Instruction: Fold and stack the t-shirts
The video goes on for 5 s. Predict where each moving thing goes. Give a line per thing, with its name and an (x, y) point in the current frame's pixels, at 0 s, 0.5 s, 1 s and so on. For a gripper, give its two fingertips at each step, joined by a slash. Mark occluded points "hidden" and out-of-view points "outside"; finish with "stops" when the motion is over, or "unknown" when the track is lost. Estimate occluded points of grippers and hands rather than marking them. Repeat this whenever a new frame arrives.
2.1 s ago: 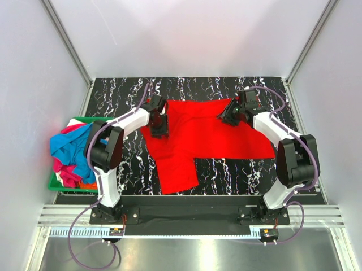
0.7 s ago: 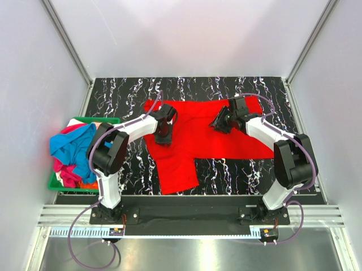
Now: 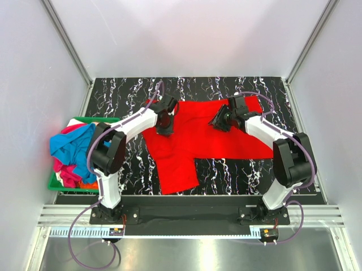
robot's left gripper: (168, 136)/(168, 136) (154, 105)/(154, 105) (161, 111)/(161, 111) (160, 108)/(160, 108) (158, 106)/(158, 106) (157, 109)/(157, 109) (157, 109)/(157, 109) (158, 109)/(158, 109) (157, 109)/(157, 109) (157, 109)/(157, 109) (160, 121)/(160, 121)
robot's right gripper: (209, 124)/(213, 127) (185, 123)/(190, 125) (175, 120)/(179, 122) (177, 120)/(177, 120) (177, 113)/(177, 113) (177, 114)/(178, 114) (176, 119)/(179, 120) (174, 121)/(178, 123) (175, 123)/(177, 123) (177, 122)/(177, 122) (182, 123)/(182, 123)

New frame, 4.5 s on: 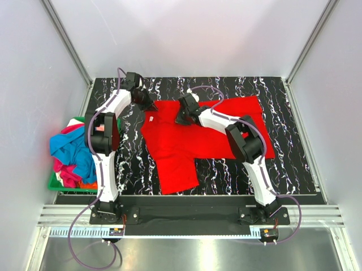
robot's left gripper: (157, 109)/(157, 109) (160, 121)/(160, 121) (162, 133)/(162, 133) (166, 140)/(166, 140) (162, 142)/(165, 140) (155, 125)/(159, 123) (154, 119)/(158, 117) (152, 113)/(157, 110) (151, 165)/(157, 164) (156, 185)/(162, 184) (162, 183)/(162, 183)
robot's right gripper: (177, 122)/(177, 122) (182, 123)/(182, 123) (189, 133)/(189, 133) (192, 136)/(192, 136) (195, 138)/(198, 138) (213, 126)/(216, 127) (237, 119)/(239, 121) (242, 108)/(245, 110) (244, 115)/(247, 118) (243, 124)/(245, 126) (242, 130)/(246, 133)

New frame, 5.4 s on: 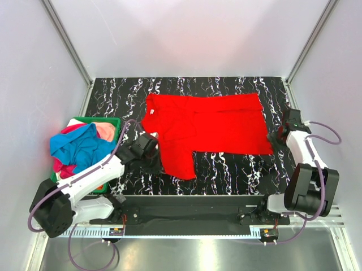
red t-shirt: (202, 129) (202, 129) (202, 129) (204, 130) (206, 129) (206, 122) (206, 120) stops
robot's left gripper: (164, 171)/(164, 171) (164, 170)/(164, 170) (165, 170)/(165, 170) (162, 162)/(162, 162) (164, 150)/(164, 150) (160, 115)/(160, 115) (160, 101)/(160, 101) stops
robot's right gripper: (268, 143)/(271, 148) (269, 149)/(272, 155) (268, 150)/(271, 156) (275, 151)/(275, 151) (277, 146)/(277, 146) (273, 123)/(273, 123) (269, 118)/(269, 118) (267, 115)/(267, 115) (265, 115)/(265, 115) (266, 113)/(266, 113) (266, 111)/(268, 113)

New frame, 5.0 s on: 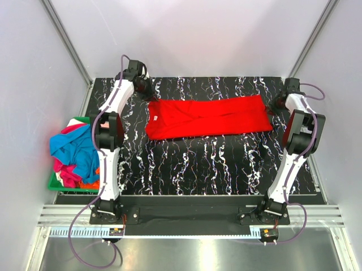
robot's left gripper: (157, 100)/(157, 100) (162, 96)/(162, 96) (168, 89)/(168, 89) (171, 92)/(171, 92) (171, 92)/(171, 92) (172, 91)/(172, 91) (171, 92)/(171, 92) (165, 99)/(165, 99) (161, 102)/(161, 102) (158, 111)/(158, 111) (153, 109)/(155, 108)
robot's right gripper: (266, 111)/(268, 113) (245, 106)/(248, 110) (199, 106)/(203, 109) (182, 107)/(187, 108) (170, 116)/(175, 114) (169, 117)/(173, 115) (173, 114)/(173, 114) (177, 113)/(177, 113) (182, 114)/(182, 114) (180, 122)/(180, 122) (178, 124)/(182, 122)

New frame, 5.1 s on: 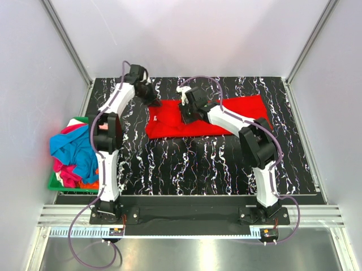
red t-shirt: (206, 117) (206, 117) (206, 117) (206, 116) (206, 116) (205, 115) (202, 111) stops
robot's left gripper: (161, 106)/(162, 105) (168, 112)/(169, 111) (167, 107)/(169, 106) (163, 97)/(165, 95) (161, 126)/(163, 125) (151, 129)/(153, 129) (147, 106)/(149, 105) (171, 105)/(175, 103) (169, 120)/(173, 117) (168, 129)/(172, 127) (167, 129)/(171, 127)
robot's right gripper: (183, 121)/(185, 120) (193, 118)/(194, 118) (195, 117)/(195, 117) (197, 106)/(200, 106) (209, 115)/(211, 116) (213, 117)/(215, 118) (219, 108)/(222, 109) (237, 106)/(241, 108) (258, 130)/(262, 134) (258, 136)/(261, 141) (259, 138)/(259, 138)

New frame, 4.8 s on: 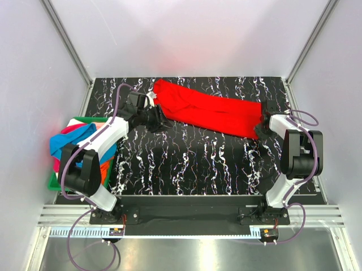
red t-shirt: (202, 110) (204, 114) (205, 117) (205, 119) (205, 119) (205, 119) (205, 119) (205, 119) (205, 119) (205, 120) (194, 135)
robot's left gripper: (168, 129)/(172, 127) (165, 129)/(170, 127) (167, 110)/(171, 107) (173, 113)/(176, 111) (178, 107)/(183, 104) (210, 131)/(215, 128) (237, 161)/(241, 157) (240, 156)/(244, 151) (241, 156)/(245, 152) (237, 158)/(237, 158) (196, 179)/(197, 179)
robot's right gripper: (258, 136)/(260, 138) (257, 147)/(257, 147) (247, 154)/(249, 157) (244, 137)/(246, 141) (244, 134)/(247, 137) (255, 123)/(258, 126) (266, 122)/(269, 126) (266, 124)/(269, 128) (266, 125)/(269, 128) (265, 126)/(268, 129) (259, 133)/(263, 136)

